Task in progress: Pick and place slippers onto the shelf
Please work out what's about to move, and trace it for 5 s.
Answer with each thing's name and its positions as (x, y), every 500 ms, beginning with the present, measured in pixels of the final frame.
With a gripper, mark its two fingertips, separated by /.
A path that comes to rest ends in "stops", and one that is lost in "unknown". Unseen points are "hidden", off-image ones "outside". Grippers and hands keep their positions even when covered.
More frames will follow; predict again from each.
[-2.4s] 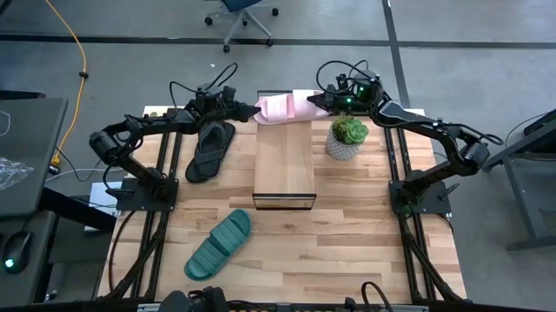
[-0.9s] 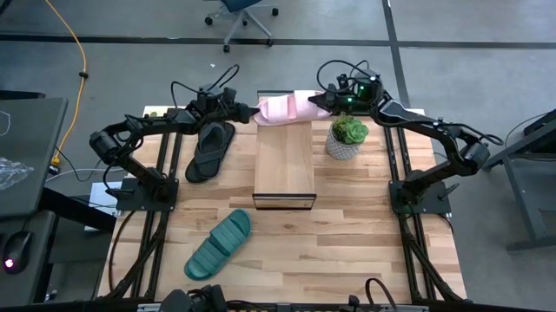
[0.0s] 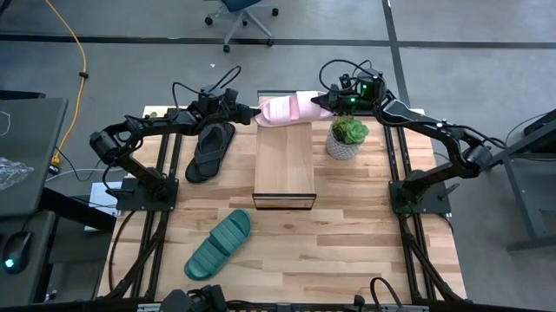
robot's left gripper: (260, 111)/(260, 111) (260, 111)/(260, 111) (260, 111)/(260, 111) (259, 112)/(259, 112) (260, 108)/(260, 108) (258, 105)/(258, 105) (254, 103)/(255, 103) (254, 105)/(256, 106) (251, 104)/(256, 105) (249, 104)/(252, 107) (240, 101)/(243, 105)
robot's right gripper: (311, 99)/(312, 101) (312, 102)/(313, 103) (312, 101)/(313, 103) (319, 94)/(321, 95) (321, 92)/(323, 92) (319, 96)/(322, 96) stops

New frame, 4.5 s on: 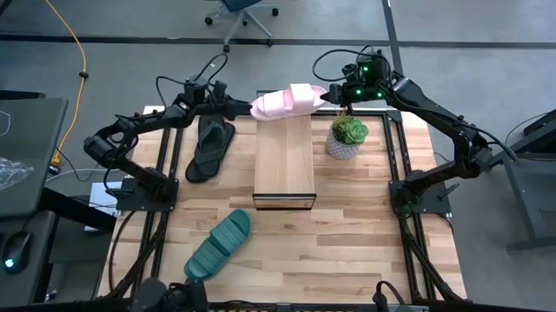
robot's left gripper: (248, 104)/(251, 106) (239, 101)/(242, 105) (231, 100)/(233, 106) (218, 104)/(220, 112) (202, 111)/(204, 120) (194, 114)/(196, 124) (194, 115)/(196, 124) (194, 115)/(196, 124) (194, 115)/(196, 124) (194, 115)/(196, 124) (199, 120)/(200, 131)
robot's right gripper: (321, 97)/(323, 97) (320, 98)/(322, 98) (319, 99)/(321, 99) (319, 102)/(320, 101) (321, 107)/(322, 106) (317, 118)/(318, 116) (316, 119)/(318, 118) (316, 120)/(318, 118) (316, 120)/(318, 118) (316, 120)/(318, 119) (329, 120)/(330, 119)

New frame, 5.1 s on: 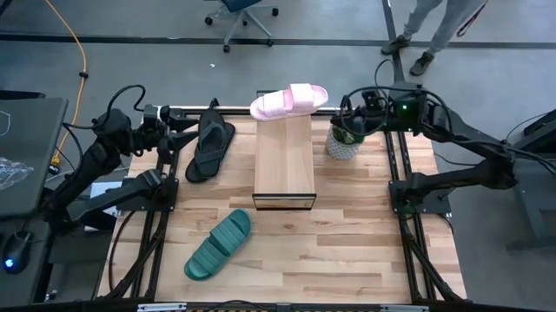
robot's left gripper: (200, 121)/(201, 132) (222, 149)/(221, 160) (231, 178)/(230, 190) (229, 194)/(227, 207) (229, 194)/(227, 207) (229, 194)/(228, 207) (228, 206)/(225, 218) (223, 227)/(221, 240) (218, 233)/(216, 245) (223, 251)/(221, 262) (216, 262)/(214, 273)
robot's right gripper: (330, 121)/(331, 119) (321, 147)/(323, 145) (308, 170)/(310, 168) (309, 173)/(311, 171) (310, 172)/(312, 170) (310, 172)/(312, 170) (309, 174)/(311, 172) (310, 175)/(312, 173) (313, 188)/(315, 185) (317, 196)/(319, 193) (319, 197)/(320, 194)

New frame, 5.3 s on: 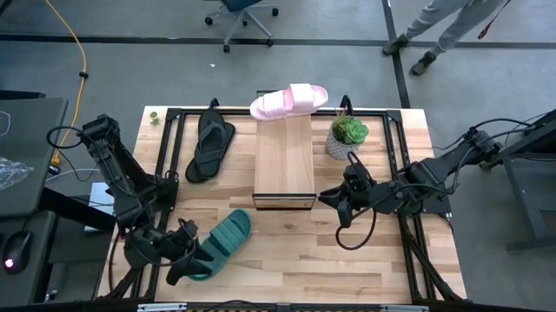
robot's left gripper: (213, 262)/(211, 273) (215, 271)/(213, 282) (216, 275)/(215, 286) (220, 263)/(222, 271) (218, 258)/(222, 263) (217, 252)/(223, 257) (221, 244)/(229, 249) (226, 244)/(232, 248) (228, 243)/(229, 244) (227, 237)/(231, 240) (229, 237)/(229, 237)

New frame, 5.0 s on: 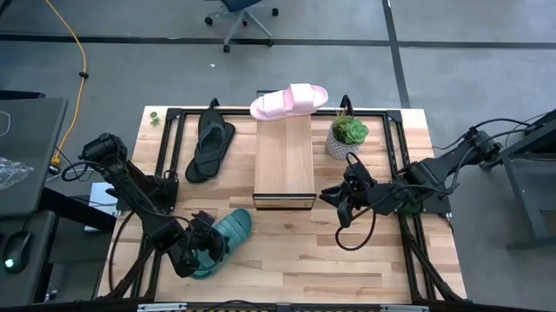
teal slipper: (219, 244) (218, 248) (216, 245) (221, 224) (231, 193) (242, 161) (256, 142) (271, 130) (276, 125) (281, 127) (281, 128)
robot's left gripper: (229, 237)/(229, 237) (228, 250)/(229, 250) (222, 254)/(222, 254) (212, 234)/(212, 234) (220, 198)/(220, 198) (242, 171)/(242, 171) (259, 142)/(259, 142) (278, 137)/(278, 137) (279, 131)/(279, 131) (284, 134)/(284, 134) (284, 134)/(284, 134)

